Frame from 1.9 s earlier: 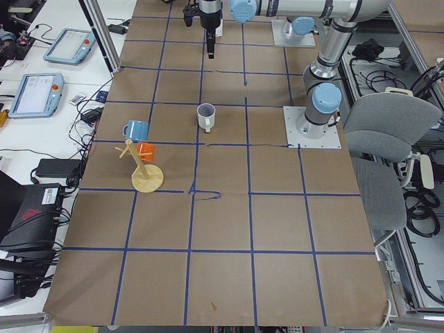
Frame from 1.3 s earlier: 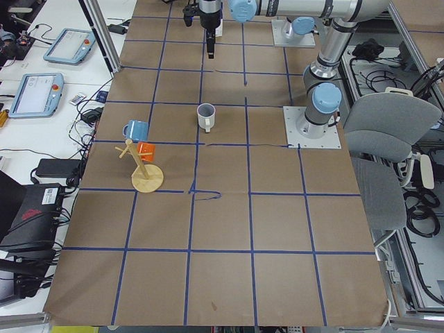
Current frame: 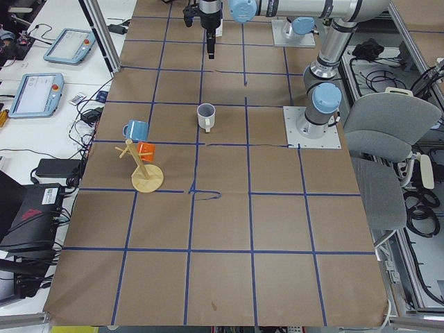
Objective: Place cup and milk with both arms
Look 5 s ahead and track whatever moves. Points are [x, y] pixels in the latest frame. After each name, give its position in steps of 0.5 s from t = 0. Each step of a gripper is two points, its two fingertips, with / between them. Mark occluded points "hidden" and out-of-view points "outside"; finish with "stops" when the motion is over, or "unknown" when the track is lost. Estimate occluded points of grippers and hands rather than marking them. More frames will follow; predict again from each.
robot's left gripper: [212, 60]/[212, 46] [212, 60]/[212, 46] [212, 60]/[212, 46] [212, 60]/[212, 46] [212, 60]/[212, 46] [214, 65]/[214, 51] [215, 95]/[216, 81] [211, 108]/[214, 94] [210, 109]/[212, 100] [210, 106]/[210, 105] [205, 101]/[205, 100]
robot's right gripper: outside outside outside outside [214, 5]/outside [215, 9]/outside [217, 10]/[214, 1] [216, 11]/[214, 3] [215, 11]/[213, 3] [214, 10]/[213, 5] [212, 7]/[210, 3]

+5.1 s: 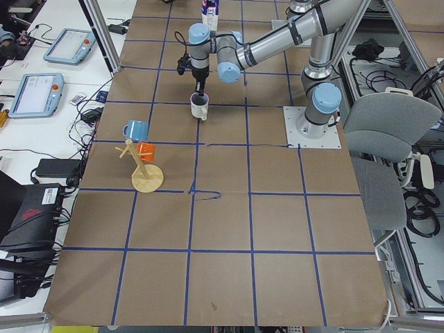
white mug: [200, 106] [188, 84] [183, 72] [180, 66] stops
blue and white milk carton: [210, 12] [209, 6] [207, 6] [205, 8] [201, 11] [197, 15] [189, 29] [187, 37] [185, 42] [182, 43] [180, 44]
robot's left gripper: [202, 96]/[202, 95] [189, 74]/[189, 73] [181, 61]/[181, 60] [184, 56]/[184, 56] [185, 57]/[186, 54] [181, 56]/[185, 45] [188, 56]/[193, 43] [201, 59]/[206, 46] [208, 65]/[212, 52] [210, 63]/[212, 50] [206, 54]/[207, 41]
robot's right gripper: [210, 6]/[209, 2] [209, 4]/outside [208, 4]/[207, 0] [206, 3]/outside [205, 3]/outside [198, 6]/[198, 3] [188, 16]/[189, 13] [184, 27]/[186, 23] [184, 33]/[186, 30] [183, 35]/[184, 32] [180, 37]/[181, 33]

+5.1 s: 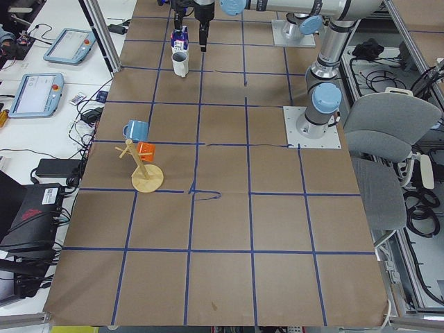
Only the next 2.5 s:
robot's right gripper: [180, 37]/[181, 33] [180, 31]/[182, 23] [191, 11]/[194, 2] [204, 3]/outside [209, 1]/outside outside

